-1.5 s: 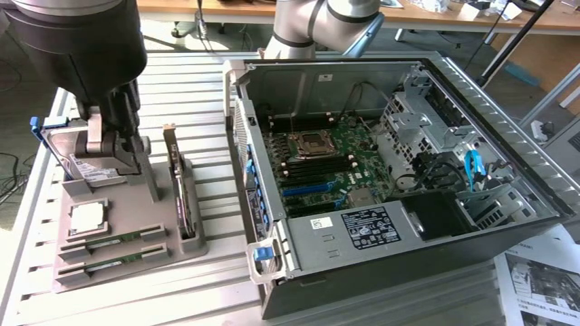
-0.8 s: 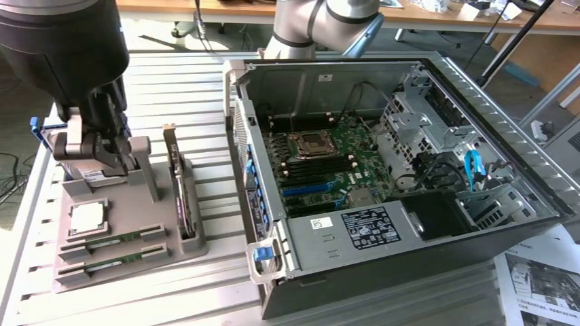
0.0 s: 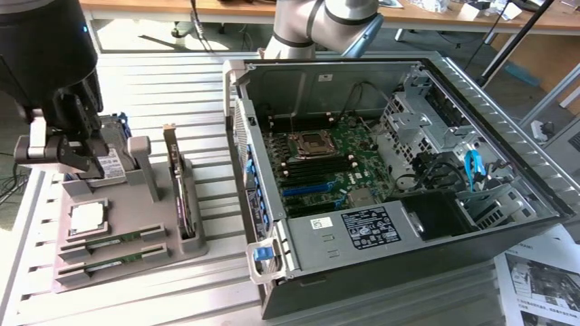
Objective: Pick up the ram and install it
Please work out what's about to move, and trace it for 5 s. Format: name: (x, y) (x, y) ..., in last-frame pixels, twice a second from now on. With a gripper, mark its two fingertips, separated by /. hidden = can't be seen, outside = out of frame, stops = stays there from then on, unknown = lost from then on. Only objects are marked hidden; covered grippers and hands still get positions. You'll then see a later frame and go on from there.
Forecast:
gripper: (97, 154)/(93, 174) (85, 155)/(80, 175) (80, 156)/(75, 176) (80, 156)/(75, 176) (81, 158)/(76, 178) (84, 163)/(79, 183) (88, 169)/(83, 189) (92, 177)/(88, 196) (93, 204)/(90, 223) (98, 234)/(97, 253) (101, 240)/(99, 260)

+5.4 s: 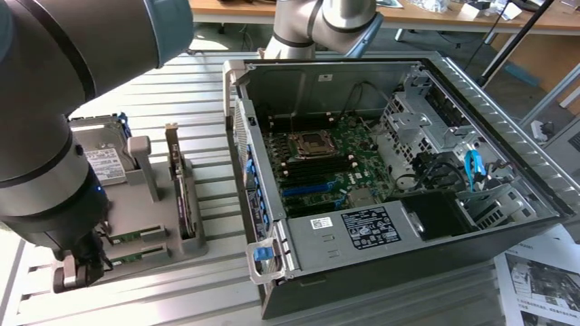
gripper: (102, 245)/(101, 265) (106, 253)/(105, 273) (108, 256)/(108, 275) (110, 257)/(110, 276) (112, 253)/(112, 271) (113, 252)/(113, 270) (114, 252)/(114, 270) stops

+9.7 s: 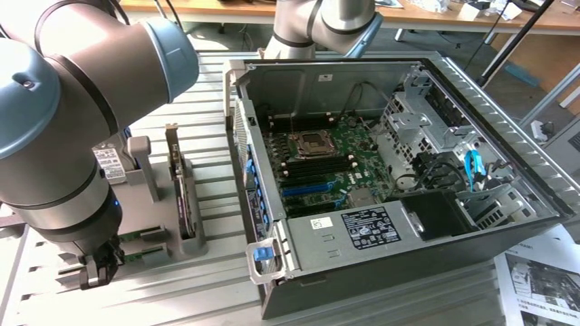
green RAM stick: (112, 262) (111, 261) (109, 259) (107, 258) (104, 255) (100, 251) (95, 246) (90, 241) (85, 236) (80, 232) (74, 227)
gripper: (115, 259)/(115, 261) (115, 258)/(115, 260) (113, 257)/(113, 259) (111, 254)/(111, 256) (108, 251)/(108, 253) (104, 247)/(104, 249) (99, 242)/(99, 244) (95, 238)/(95, 240) (89, 232)/(89, 234) (85, 227)/(85, 229) (80, 222)/(79, 224)

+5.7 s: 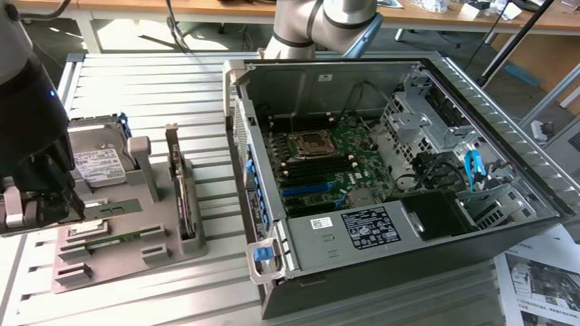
green RAM stick: (66, 219) (60, 214) (54, 206) (48, 199) (41, 192) (43, 188) (46, 184) (49, 181) (55, 177) (77, 174) (99, 171)
gripper: (72, 214)/(72, 216) (66, 207)/(66, 210) (59, 200)/(59, 202) (52, 193)/(52, 196) (45, 186)/(45, 188) (35, 175)/(34, 178) (32, 173)/(31, 175) (34, 172)/(33, 175) (59, 170)/(59, 172) (83, 167)/(82, 170) (106, 165)/(105, 168)

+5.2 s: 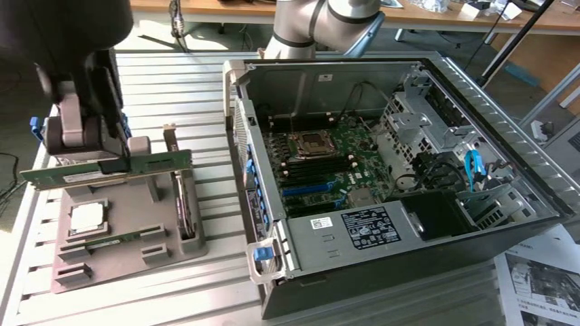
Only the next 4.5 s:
green RAM stick: (108, 169) (134, 167) (158, 165) (182, 162) (206, 160) (227, 158) (252, 155) (276, 152) (301, 150) (327, 147)
gripper: (117, 164)/(117, 166) (144, 161)/(144, 163) (168, 159)/(168, 161) (189, 156)/(190, 159) (213, 154)/(214, 156) (234, 152)/(234, 154) (255, 150)/(256, 152) (280, 147)/(281, 149) (305, 144)/(306, 146) (332, 141)/(333, 143)

